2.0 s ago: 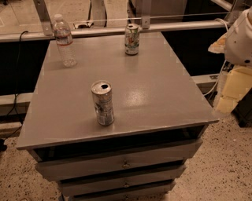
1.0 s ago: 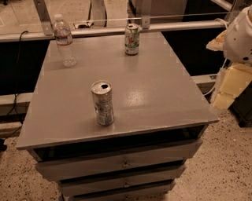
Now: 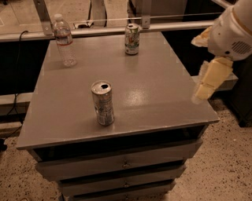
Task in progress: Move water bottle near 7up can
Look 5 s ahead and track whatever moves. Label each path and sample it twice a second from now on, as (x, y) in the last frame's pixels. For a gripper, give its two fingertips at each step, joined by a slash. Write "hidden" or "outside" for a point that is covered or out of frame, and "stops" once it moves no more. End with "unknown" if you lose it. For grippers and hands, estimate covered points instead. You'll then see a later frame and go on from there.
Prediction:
clear plastic water bottle: (65, 42) (65, 42) (65, 42) (65, 42) (65, 42) (65, 42) (65, 42) (64, 42) (64, 42) (62, 42) (72, 36)
robot gripper: (196, 101)/(192, 43) (168, 91)/(167, 39) (155, 86)/(154, 38) (142, 81)/(144, 35) (121, 72)/(127, 30) (95, 62)/(106, 24) (72, 54)/(87, 21) (55, 52)/(71, 25) (45, 51)/(63, 27) (51, 44)/(58, 34) (63, 38)/(69, 28)

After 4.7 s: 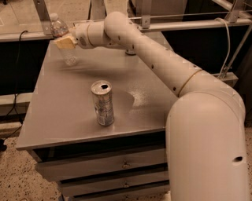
clear plastic water bottle: (63, 40) (76, 34) (93, 33) (113, 36) (132, 39) (140, 40) (145, 38) (147, 37) (146, 37) stops
robot gripper: (55, 42)/(61, 33) (68, 36)/(73, 26) (85, 35)/(90, 26) (105, 38)/(110, 28) (125, 40)/(129, 31) (133, 41)/(137, 32) (137, 39)/(141, 30) (139, 37)/(143, 29) (139, 37)/(143, 29) (138, 36)/(142, 28) (136, 38)/(144, 27)

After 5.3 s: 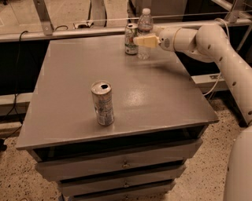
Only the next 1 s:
robot gripper: (134, 41)/(145, 26) (140, 47)/(164, 26) (155, 55)/(175, 26)

